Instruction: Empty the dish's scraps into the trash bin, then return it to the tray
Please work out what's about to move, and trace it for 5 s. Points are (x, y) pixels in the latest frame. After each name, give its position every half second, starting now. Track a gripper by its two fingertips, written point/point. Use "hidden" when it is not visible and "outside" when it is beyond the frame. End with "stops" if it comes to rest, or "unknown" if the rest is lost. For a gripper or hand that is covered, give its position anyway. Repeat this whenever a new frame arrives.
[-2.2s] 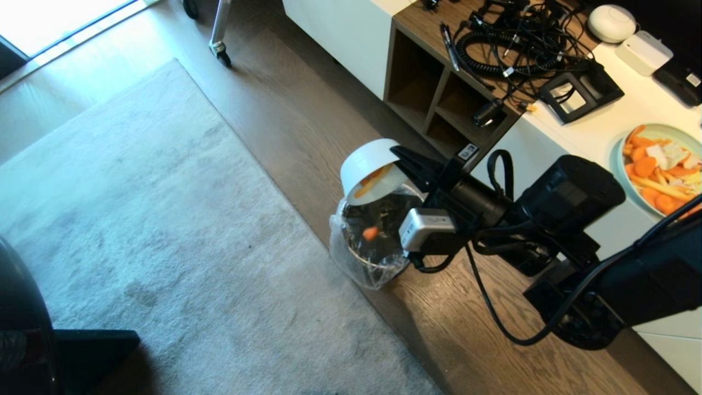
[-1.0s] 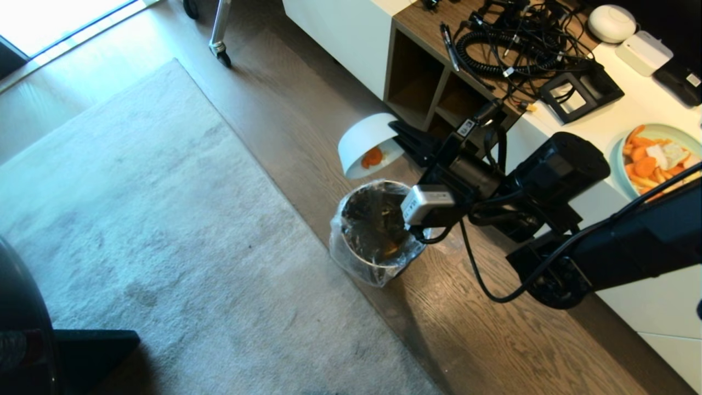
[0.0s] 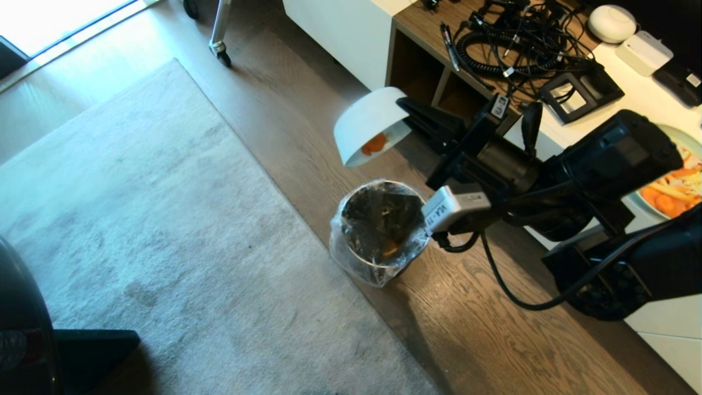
light blue bowl: (373, 126) (385, 118) (397, 110) (411, 105) (461, 133) (512, 171) (566, 250) (609, 313) hidden hidden hidden
orange food scraps: (374, 144) (378, 178) (381, 213) (385, 245) stops
robot's right gripper: (396, 105)/(398, 103) (397, 98)/(398, 95) (402, 90)/(404, 88) (438, 76)/(440, 73) (504, 103)/(506, 101) (542, 152)/(544, 150) (613, 261)/(615, 261) (659, 316)/(662, 315) (684, 369)/(686, 369) outside outside

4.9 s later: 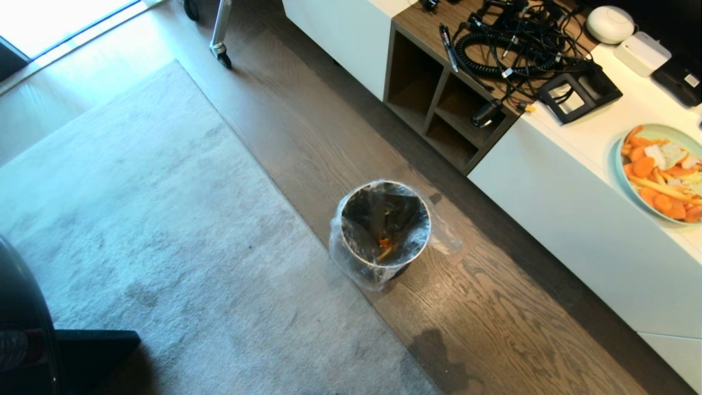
light blue bowl: hidden hidden (653, 390) (665, 387) stops
orange food scraps: (385, 245) (385, 245) (385, 245) (385, 245) (385, 250) (383, 263) (382, 276) (381, 290) hidden hidden hidden

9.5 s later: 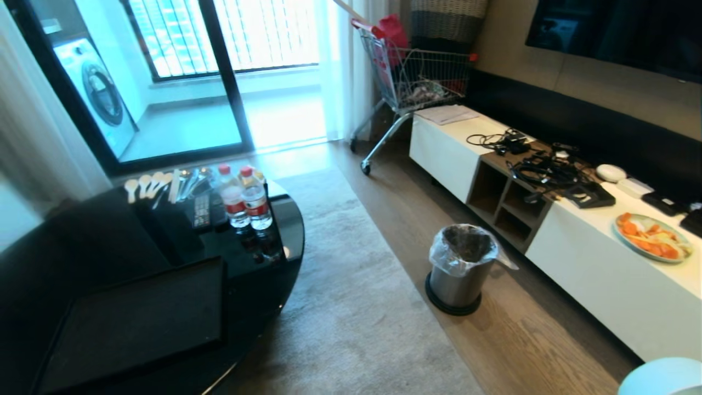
light blue bowl: (667, 387) (667, 387) (667, 387) (667, 387) (667, 387) (667, 387) (667, 387) (665, 377) (656, 325) (646, 274) (612, 236)
robot's right gripper: outside outside outside outside outside outside outside outside outside outside (634, 202)/(636, 201)

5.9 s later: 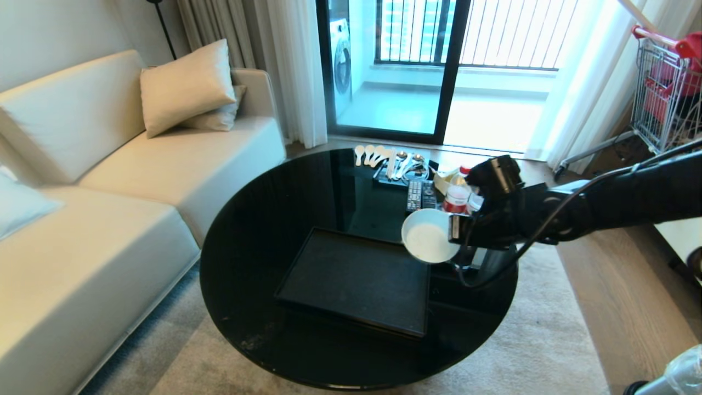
light blue bowl: (431, 236) (406, 264) (395, 272) stops
robot's right gripper: (457, 238)/(458, 238) (425, 272)/(426, 272) (418, 275)/(419, 275) (417, 277)/(419, 278) (417, 276)/(418, 276) (407, 270)/(430, 277) (409, 253)/(444, 263) (451, 253)/(499, 256) (537, 259)/(557, 259) (664, 280)/(666, 280) outside

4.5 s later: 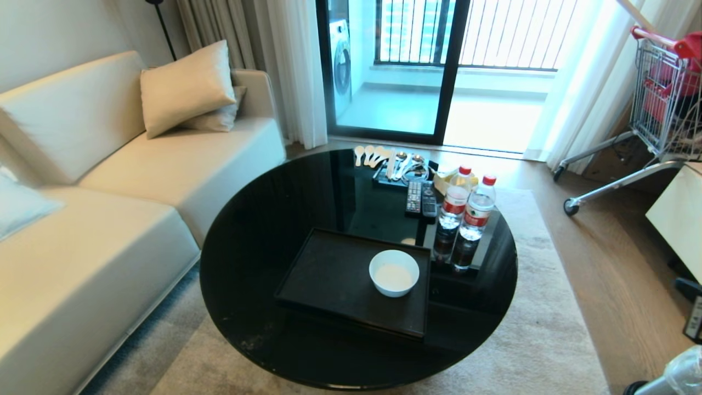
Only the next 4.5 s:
robot's right gripper: (676, 282)/(678, 283) outside outside outside outside outside outside stops

